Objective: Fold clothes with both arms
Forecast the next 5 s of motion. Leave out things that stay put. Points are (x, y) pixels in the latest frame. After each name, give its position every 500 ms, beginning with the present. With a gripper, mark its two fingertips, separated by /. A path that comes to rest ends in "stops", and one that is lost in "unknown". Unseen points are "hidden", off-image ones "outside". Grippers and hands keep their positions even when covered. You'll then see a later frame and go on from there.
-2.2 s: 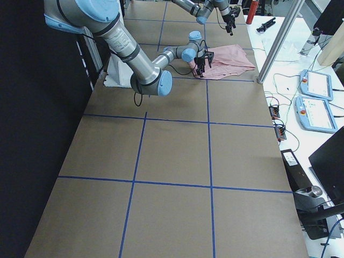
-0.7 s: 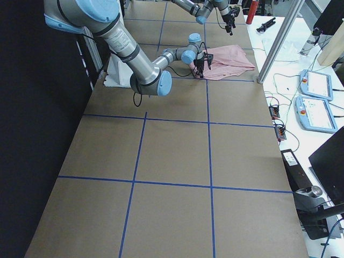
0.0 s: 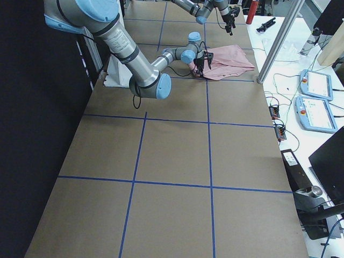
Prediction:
pink shirt: (222, 62) (214, 68) (207, 73) (201, 75) (195, 77) (194, 78) stops
robot's left gripper: (234, 29)/(232, 36) (234, 29)/(232, 36) (234, 30)/(231, 36) (219, 32)/(217, 37) (188, 43)/(188, 47) (166, 57)/(166, 61) (158, 62)/(157, 65) (156, 64)/(156, 66) (156, 65)/(155, 67) (155, 66)/(154, 66) (156, 60)/(156, 60)
robot's right gripper: (202, 76)/(202, 76) (194, 81)/(194, 81) (175, 81)/(175, 81) (166, 82)/(166, 82) (164, 85)/(164, 85) (163, 85)/(163, 86) (163, 85)/(163, 85) stops

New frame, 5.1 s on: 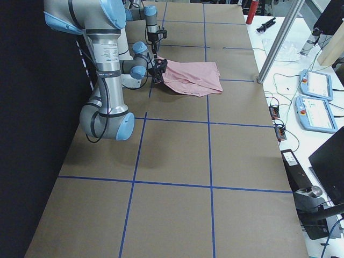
pink shirt: (191, 78) (187, 77) (185, 77) (182, 78) (184, 78) (187, 77) stops
robot's left gripper: (156, 57)/(156, 57) (154, 39)/(154, 39) (162, 40)/(162, 40) (179, 49)/(179, 49) (193, 54)/(193, 54) (217, 44)/(216, 49) (218, 39)/(216, 45) (216, 32)/(212, 38) (218, 17)/(213, 23) outside/(208, 3) outside
robot's right gripper: (162, 81)/(162, 81) (159, 64)/(159, 64) (161, 67)/(161, 67) (175, 74)/(175, 74) (192, 80)/(192, 80) (220, 83)/(220, 88) (227, 80)/(227, 89) (229, 87)/(232, 97) (228, 103)/(234, 115) (220, 134)/(228, 148) (194, 169)/(196, 187)

